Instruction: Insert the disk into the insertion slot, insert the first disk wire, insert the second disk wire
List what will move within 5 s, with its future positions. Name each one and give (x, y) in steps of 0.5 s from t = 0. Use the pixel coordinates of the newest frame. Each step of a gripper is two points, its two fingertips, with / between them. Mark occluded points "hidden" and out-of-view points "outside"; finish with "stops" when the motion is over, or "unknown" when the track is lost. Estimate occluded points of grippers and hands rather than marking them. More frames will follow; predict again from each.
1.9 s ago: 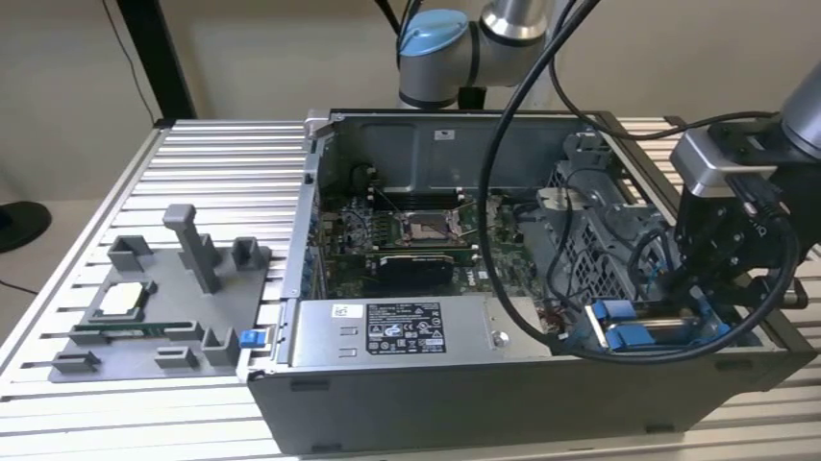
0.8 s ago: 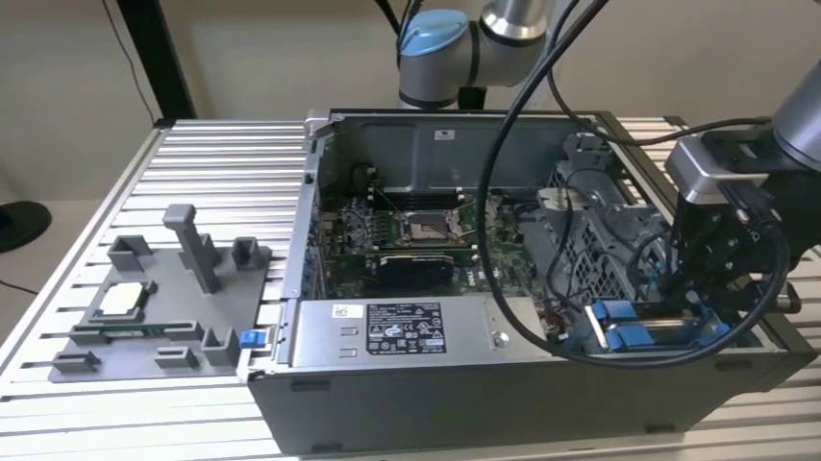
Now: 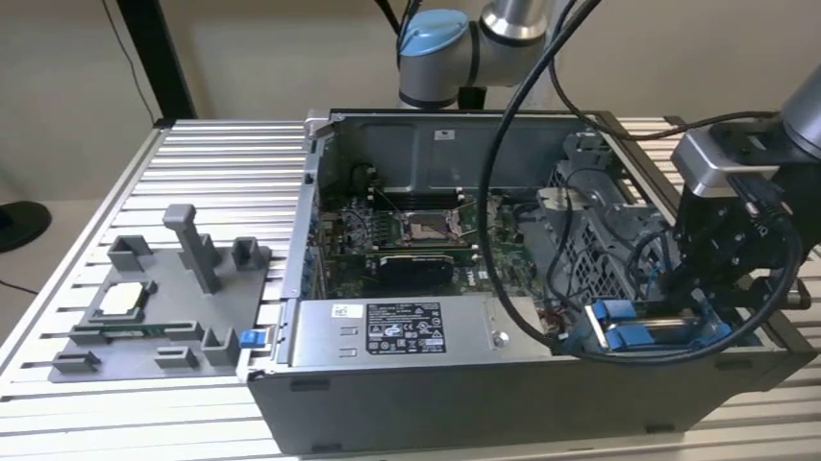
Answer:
gripper: (677, 292)/(677, 292) (690, 276)/(690, 276) (695, 270)/(695, 270) (712, 268)/(712, 268) (720, 267)/(720, 267) (703, 224)/(756, 302) (695, 223)/(745, 299) (693, 224)/(742, 299) stops

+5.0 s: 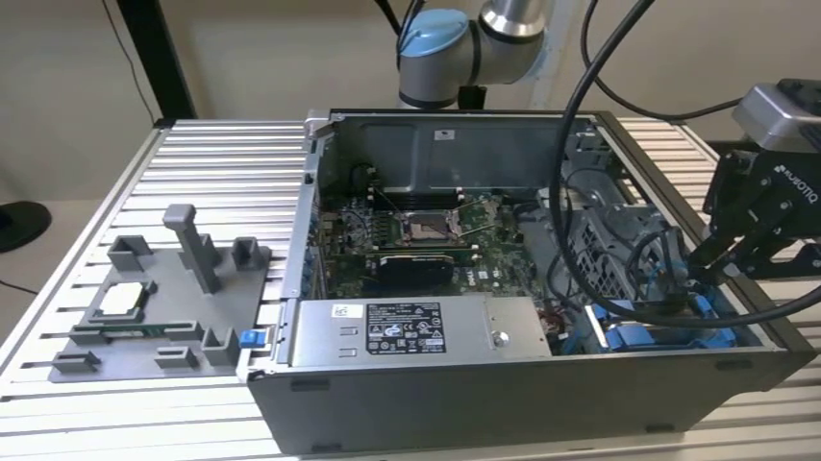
gripper: (689, 227)/(737, 302) (702, 269)/(702, 269) (704, 257)/(704, 257) (687, 255)/(687, 255) (674, 258)/(674, 258) (671, 263)/(671, 263) (679, 267)/(679, 267) (670, 273)/(670, 273) (663, 279)/(663, 279) stops

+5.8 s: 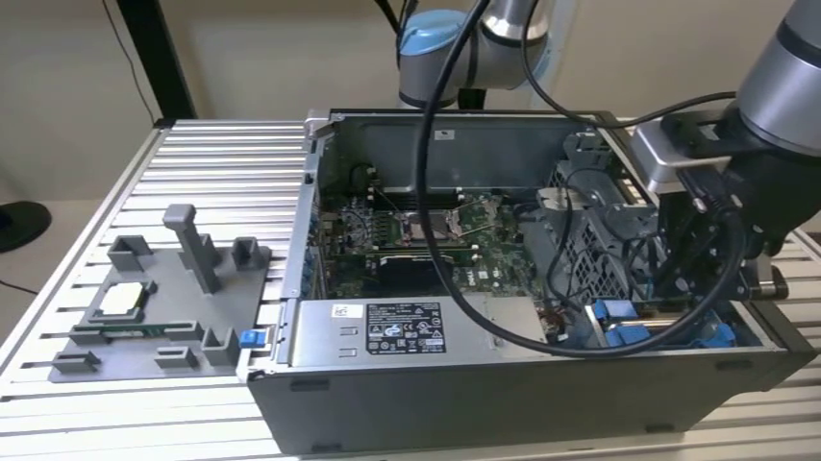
gripper: (666, 286)/(666, 286) (666, 288)/(666, 288) (665, 289)/(665, 289) (664, 290)/(664, 290) (663, 292)/(663, 292) (663, 293)/(663, 293) (662, 293)/(662, 293) (661, 294)/(661, 294) (660, 296)/(660, 296) (659, 297)/(659, 297) (646, 266)/(678, 326)

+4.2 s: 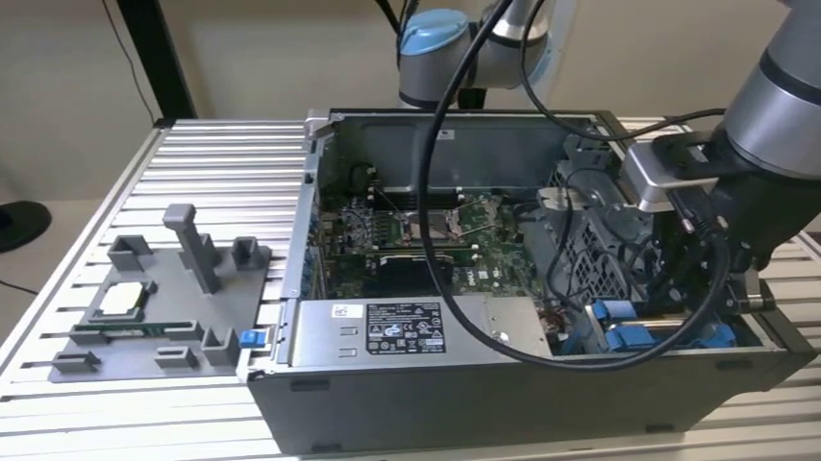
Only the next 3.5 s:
gripper: (660, 296)/(660, 296) (658, 299)/(658, 299) (643, 255)/(685, 334) (654, 239)/(700, 319) (665, 222)/(715, 302) (676, 206)/(729, 288) (679, 206)/(733, 287) (690, 206)/(746, 287)

